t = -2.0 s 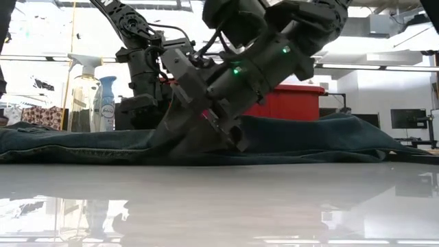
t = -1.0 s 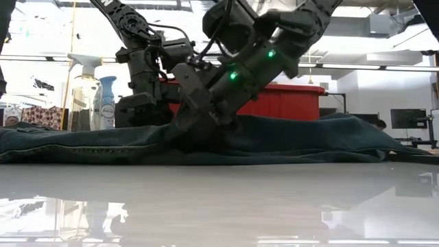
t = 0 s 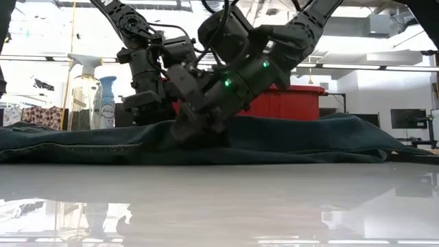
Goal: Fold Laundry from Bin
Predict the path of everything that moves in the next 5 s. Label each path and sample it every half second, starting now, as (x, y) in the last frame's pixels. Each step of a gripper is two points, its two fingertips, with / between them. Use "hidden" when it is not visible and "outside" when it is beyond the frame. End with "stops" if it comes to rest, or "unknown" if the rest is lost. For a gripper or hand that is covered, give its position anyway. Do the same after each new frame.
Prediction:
robot's left gripper: (170, 152)/(164, 152) (172, 152)/(165, 152) (174, 151)/(167, 152) (178, 134)/(173, 134) (185, 109)/(179, 99) (177, 125)/(170, 117) (179, 124)/(172, 116) (178, 141)/(169, 133) (177, 153)/(167, 148) (187, 106)/(180, 98) (172, 144)/(164, 139)
robot's right gripper: (159, 144)/(159, 144) (170, 159)/(170, 159) (194, 164)/(194, 164) (217, 135)/(219, 136) (229, 116)/(235, 124) (184, 117)/(206, 133) (172, 121)/(193, 134) (182, 130)/(183, 131) (185, 113)/(190, 118) (194, 128)/(213, 141) (195, 127)/(213, 140)

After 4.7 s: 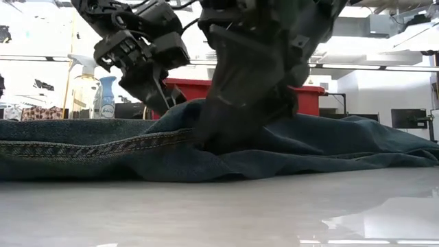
robot's left gripper: (178, 124)/(169, 116) (174, 144)/(166, 138) (176, 145)/(169, 140) (161, 161)/(154, 158) (183, 141)/(180, 138) (204, 79)/(201, 68) (185, 90)/(181, 80) (161, 120)/(159, 112) (154, 130)/(152, 123) (152, 132)/(149, 126) (152, 132)/(149, 126)
robot's right gripper: (203, 130)/(220, 144) (182, 126)/(200, 139) (184, 131)/(186, 132) (243, 151)/(244, 152) (434, 179)/(391, 185) (408, 137)/(388, 133) (366, 59)/(362, 61) (359, 58)/(351, 65) (351, 121)/(327, 122) (291, 146)/(280, 143) (285, 144)/(273, 141)

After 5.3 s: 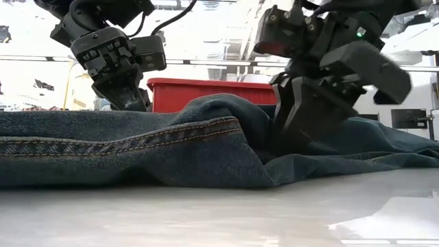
robot's left gripper: (153, 132)/(150, 126) (153, 132)/(150, 126) (154, 132)/(151, 127) (153, 132)/(150, 127) (149, 135)/(145, 131) (146, 137)/(143, 133) stops
robot's right gripper: (278, 153)/(269, 147) (284, 156)/(282, 155) (315, 140)/(314, 140) (268, 124)/(256, 118) (273, 168)/(258, 157) (268, 177)/(266, 175) (256, 153)/(256, 152) (259, 158)/(252, 151) (269, 172)/(260, 165) (270, 174)/(265, 169) (265, 158)/(264, 157)

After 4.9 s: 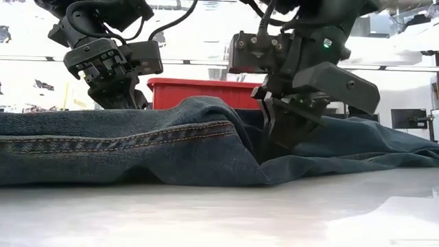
blue denim jeans: (199, 144) (200, 143) (206, 145) (212, 148) (206, 148) (193, 142) (195, 146) stops
robot's left gripper: (146, 138)/(142, 134) (140, 154)/(135, 152) (130, 182)/(129, 182) (127, 183)/(127, 183) (126, 173)/(126, 173) (101, 100)/(101, 100) (87, 141)/(87, 141) (119, 147)/(111, 144) (116, 78)/(110, 61) (72, 100)/(72, 99) (43, 152)/(43, 152)
robot's right gripper: (267, 165)/(267, 165) (272, 141)/(272, 141) (297, 136)/(297, 136) (362, 148)/(360, 147) (384, 157)/(364, 152) (387, 107)/(363, 108) (341, 105)/(327, 103) (289, 113)/(284, 109) (218, 75)/(218, 78) (218, 137)/(218, 137) (219, 156)/(220, 156)

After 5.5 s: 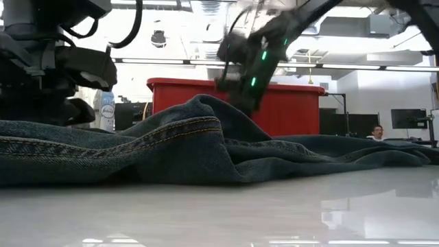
robot's left gripper: (24, 180)/(24, 180) (61, 138)/(61, 138) outside (20, 183)/(20, 183) (37, 151)/(37, 151) (140, 84)/(141, 84) (186, 75)/(190, 65) (195, 78)/(200, 66) (195, 79)/(200, 67) (194, 80)/(199, 68) (201, 70)/(206, 56)
robot's right gripper: (229, 136)/(229, 136) (284, 133)/(283, 133) (315, 163)/(314, 163) (322, 162)/(322, 162) (323, 157)/(323, 157) (329, 115)/(330, 115) (400, 114)/(393, 112) outside/(425, 123) outside/(425, 125) (433, 135)/(426, 132) (394, 112)/(395, 111)

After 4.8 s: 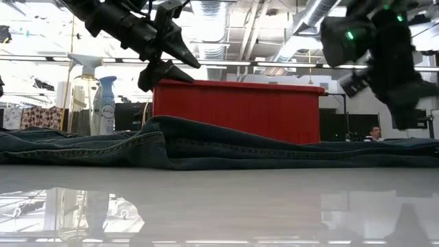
robot's left gripper: (195, 79)/(200, 66) (205, 63)/(211, 48) (205, 65)/(210, 48) (204, 64)/(209, 46) (206, 58)/(209, 38) (205, 60)/(209, 42) (205, 62)/(209, 43) (205, 62)/(209, 43) (205, 63)/(209, 44) (233, 66)/(235, 56) (294, 80)/(294, 80)
robot's right gripper: (405, 127)/(405, 127) (378, 107)/(387, 105) (383, 108)/(413, 105) (380, 118)/(417, 120) (388, 132)/(426, 135) (402, 141)/(409, 134) (425, 160)/(418, 143) (419, 147)/(410, 132) (403, 148)/(396, 134) (405, 143)/(404, 142) (395, 140)/(395, 139)

